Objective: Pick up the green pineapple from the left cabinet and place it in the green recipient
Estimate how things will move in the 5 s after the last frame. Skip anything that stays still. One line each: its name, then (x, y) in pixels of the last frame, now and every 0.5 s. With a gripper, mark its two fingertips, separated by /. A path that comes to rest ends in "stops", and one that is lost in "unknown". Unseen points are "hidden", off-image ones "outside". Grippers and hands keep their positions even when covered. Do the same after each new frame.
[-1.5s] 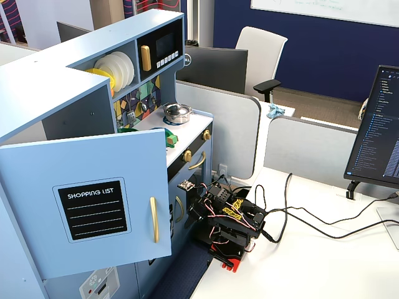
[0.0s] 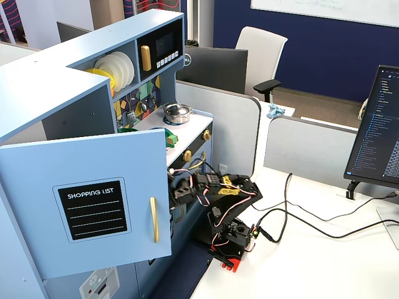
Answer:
black robot gripper: (152, 216)/(153, 212) (136, 216)/(139, 207) (121, 215)/(125, 202) (116, 211)/(119, 199) (110, 208)/(114, 197) (111, 205)/(113, 198) (115, 199)/(117, 193) (133, 192)/(136, 186) (148, 177)/(151, 171) (142, 146)/(145, 140) (132, 135)/(136, 130)

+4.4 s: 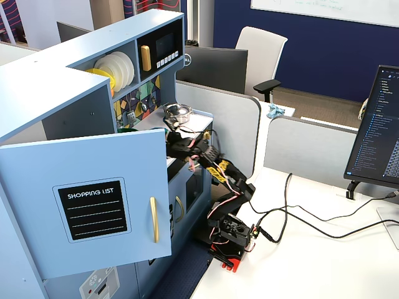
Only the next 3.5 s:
black robot gripper: (144, 149)/(147, 144) (133, 135)/(138, 130) (126, 135)/(131, 130) (122, 139)/(127, 129) (136, 147)/(141, 138) (158, 180)/(161, 174) (177, 216)/(178, 213) (185, 227)/(186, 224)

